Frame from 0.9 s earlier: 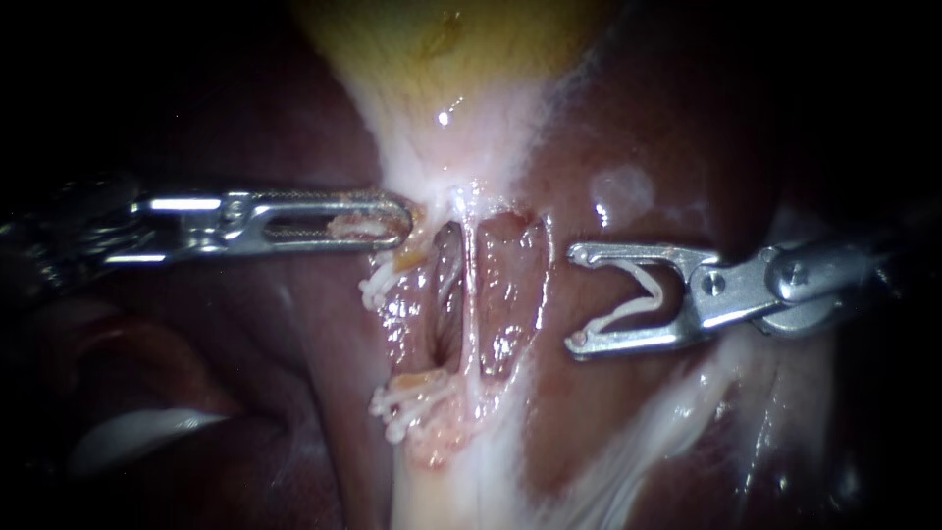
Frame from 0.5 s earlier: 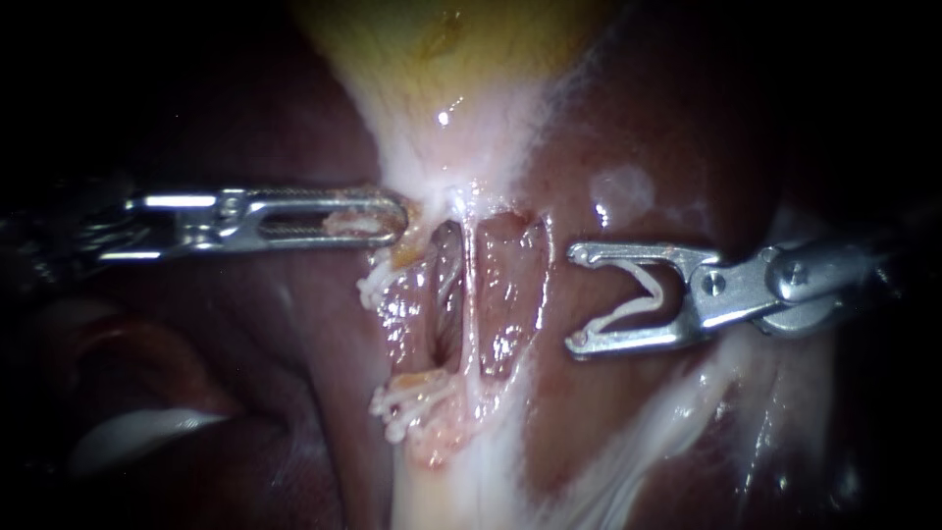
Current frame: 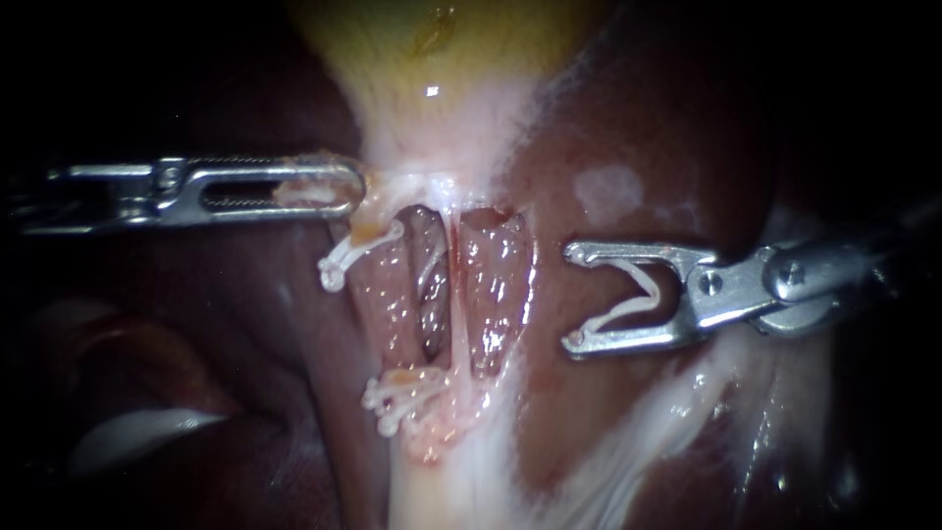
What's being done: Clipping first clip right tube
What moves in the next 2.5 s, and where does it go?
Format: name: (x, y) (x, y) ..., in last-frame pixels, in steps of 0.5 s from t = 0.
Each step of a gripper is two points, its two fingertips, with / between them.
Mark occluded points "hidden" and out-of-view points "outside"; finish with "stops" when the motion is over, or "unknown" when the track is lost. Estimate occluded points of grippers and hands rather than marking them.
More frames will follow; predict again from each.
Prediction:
white surgical clip: (620, 299) (566, 310) (516, 322) (485, 335) (470, 354) (475, 371)
right gripper: (567, 252)/(567, 347) (519, 270)/(514, 356) (474, 287)/(466, 365) (439, 304)/(436, 378) (418, 328)/(420, 398) (418, 349)/(424, 417)

